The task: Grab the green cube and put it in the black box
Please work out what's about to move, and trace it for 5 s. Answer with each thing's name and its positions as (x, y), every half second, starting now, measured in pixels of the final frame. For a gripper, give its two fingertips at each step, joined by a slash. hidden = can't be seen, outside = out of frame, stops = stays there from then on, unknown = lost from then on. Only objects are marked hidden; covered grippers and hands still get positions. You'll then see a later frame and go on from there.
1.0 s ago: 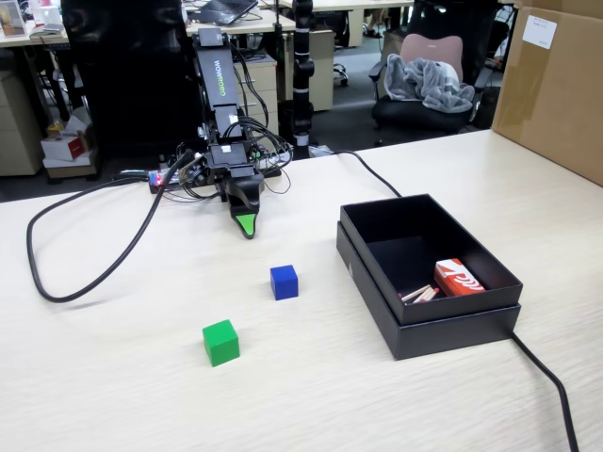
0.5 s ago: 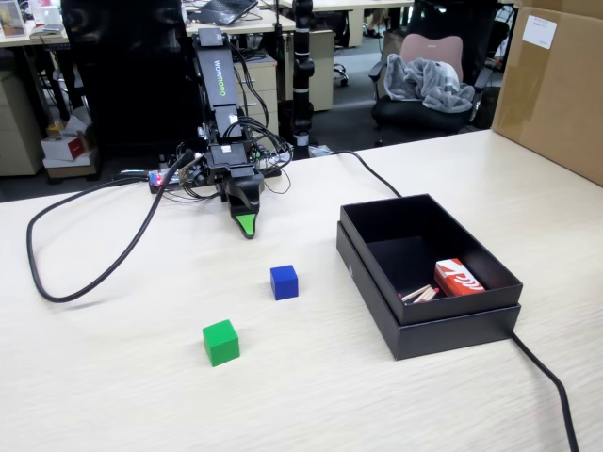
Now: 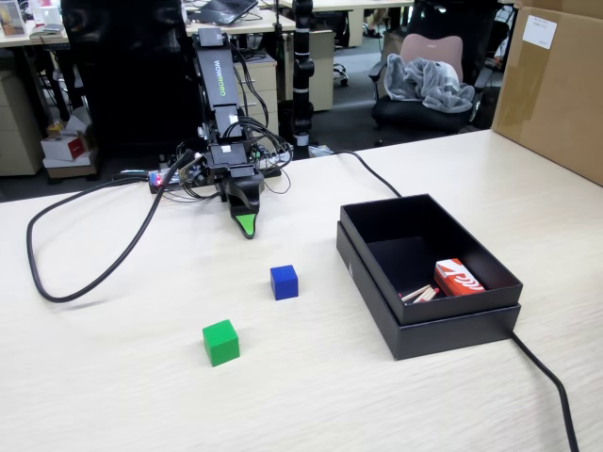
green cube: (221, 343) (221, 343) (221, 343) (221, 343) (221, 343) (221, 343) (221, 343) (221, 343) (221, 342) (233, 329) (297, 285)
black robot gripper: (250, 238)/(251, 234) (250, 238)/(251, 234) (250, 238)/(251, 234) (245, 237)/(245, 234) (238, 214)/(238, 211) (230, 236)/(231, 239) (222, 290)/(223, 305) (222, 325)/(226, 347) (224, 333)/(229, 357) (234, 325)/(236, 346) (296, 283)/(306, 295)

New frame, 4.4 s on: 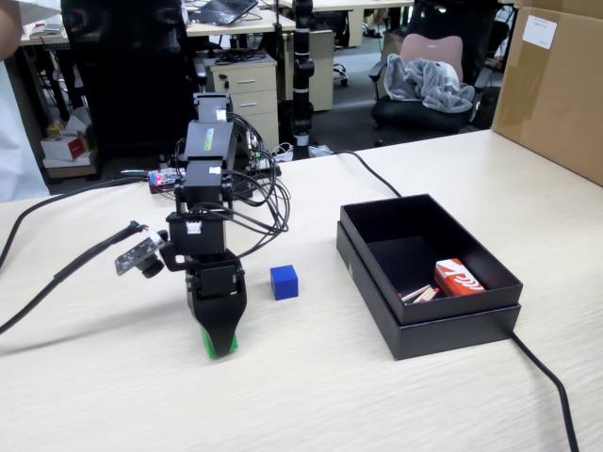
green cube: (220, 338) (284, 294) (349, 250) (388, 230) (387, 247) (388, 253) stops
black robot gripper: (221, 333)/(222, 356) (283, 291)/(292, 305) (345, 249)/(362, 255) (380, 230)/(405, 229) (375, 245)/(408, 240) (380, 203)/(417, 196) (289, 195)/(306, 176) (252, 203)/(258, 184) (250, 222)/(253, 211) (249, 236)/(249, 233) (249, 236)/(249, 233)

